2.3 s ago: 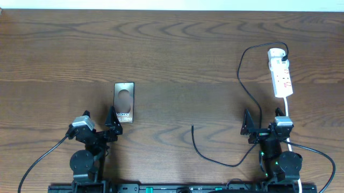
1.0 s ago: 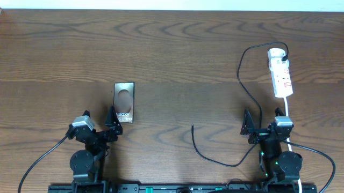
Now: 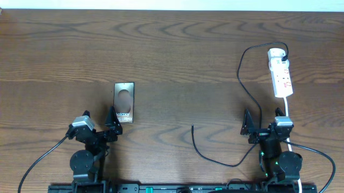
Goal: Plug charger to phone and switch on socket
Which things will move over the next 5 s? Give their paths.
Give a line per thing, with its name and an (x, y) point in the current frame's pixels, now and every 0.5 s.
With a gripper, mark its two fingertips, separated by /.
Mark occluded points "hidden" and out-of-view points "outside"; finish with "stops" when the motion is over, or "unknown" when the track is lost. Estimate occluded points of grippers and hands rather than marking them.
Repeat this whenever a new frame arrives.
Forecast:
robot's left gripper: (90, 112)/(113, 108) (90, 112)/(113, 108) (76, 76)/(105, 74) (91, 65)/(116, 61) (99, 81)/(122, 77) (116, 91)/(138, 91) (113, 95)/(136, 95) (115, 101)/(136, 100) (113, 96)/(135, 96) stops

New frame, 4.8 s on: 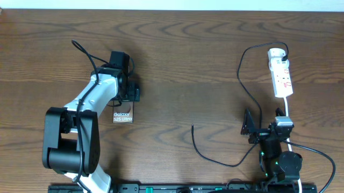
Galaxy smartphone: (124, 102) (124, 102) (124, 102) (124, 102) (124, 102) (124, 102) (125, 102) (125, 102) (125, 102) (123, 90) (118, 79)
robot's left gripper: (113, 97)/(134, 97) (114, 98)/(136, 99) (115, 101)/(136, 102) (115, 100)/(137, 101) (116, 100)/(137, 101) (116, 100)/(137, 101) (117, 101)/(135, 101) (118, 100)/(135, 101) (118, 100)/(135, 101) (116, 94)/(134, 95) (104, 77)/(123, 70)

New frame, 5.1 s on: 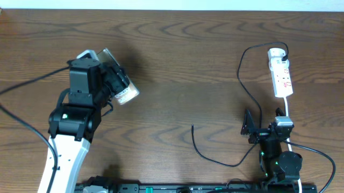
Galaxy smartphone: (117, 77) (120, 72) (124, 72) (128, 73) (125, 81) (114, 94) (111, 98) (111, 98) (110, 98) (109, 99) (109, 102)
robot's left gripper: (106, 80)/(123, 70) (128, 80)/(126, 59) (133, 82)/(124, 59) (138, 86)/(129, 62) (126, 83)/(121, 61) (113, 104)/(114, 84) (106, 105)/(110, 86) (105, 105)/(110, 85) (106, 105)/(107, 85) (104, 110)/(102, 90) (106, 113)/(103, 94)
robot's right gripper: (247, 110)/(276, 109) (247, 110)/(276, 109) (247, 110)/(276, 109) (247, 110)/(276, 109) (247, 110)/(276, 109) (251, 109)/(281, 109) (251, 107)/(281, 106) (246, 76)/(277, 70) (199, 41)/(205, 36) (151, 64)/(157, 67) (134, 76)/(143, 79)

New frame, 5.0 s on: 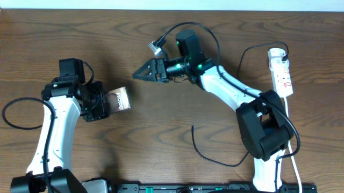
Galaxy smartphone: (109, 102) (111, 102) (115, 100) (117, 99) stops
robot's left gripper: (106, 113)/(103, 94) (107, 112)/(104, 94) (112, 111)/(109, 92) (117, 110)/(113, 91) stops
robot's right gripper: (134, 76)/(143, 79) (120, 92)/(132, 92) (114, 99)/(128, 98) (114, 99)/(128, 97) (115, 97)/(128, 95) (116, 96)/(126, 95) (119, 96)/(124, 96) (117, 99)/(122, 99) (116, 101)/(120, 101) (118, 103)/(121, 102) (120, 103)/(121, 103)

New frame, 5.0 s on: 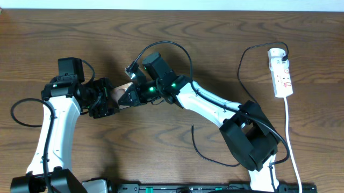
Galaxy smartphone: (118, 97) (118, 97) (118, 97) (120, 96) (123, 92) (128, 82) (124, 69) (120, 56) (116, 50) (112, 49) (111, 49)
robot's left gripper: (117, 108)/(114, 89) (117, 108)/(114, 89) (117, 109)/(114, 88) (118, 110)/(116, 87) (121, 104)/(121, 80) (117, 99)/(120, 75) (107, 82)/(113, 61) (98, 62)/(104, 42) (101, 57)/(103, 36) (101, 50)/(101, 35) (101, 45)/(101, 39)
robot's right gripper: (120, 103)/(121, 103) (120, 102)/(121, 102) (120, 102)/(120, 102) (120, 103)/(120, 103) (124, 97)/(124, 97) (134, 85)/(135, 85) (131, 56)/(131, 57) (119, 52)/(119, 52) (113, 54)/(113, 54) stops

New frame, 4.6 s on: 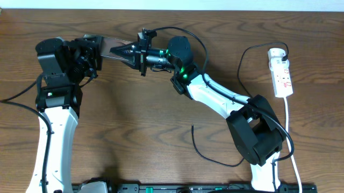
Galaxy smartphone: (111, 49) (111, 49) (110, 49) (110, 50) (109, 50) (88, 54) (93, 62) (111, 71) (130, 79) stops
robot's left gripper: (101, 48)/(101, 37) (101, 44)/(101, 39) (101, 41)/(101, 40) (101, 42)/(101, 41) (100, 42)/(100, 41) (74, 45)/(74, 44) (85, 52)/(85, 51) (104, 57)/(105, 56) (131, 66)/(131, 66) (132, 68)/(132, 68) (132, 68)/(132, 68)
robot's right gripper: (113, 52)/(113, 53) (113, 53)/(113, 53) (112, 53)/(112, 54) (111, 52)/(112, 56) (109, 43)/(112, 66) (115, 44)/(118, 60) (129, 60)/(140, 70) (171, 70)/(195, 74) (184, 104)/(210, 100) (177, 126)/(203, 120) (183, 135)/(206, 131)

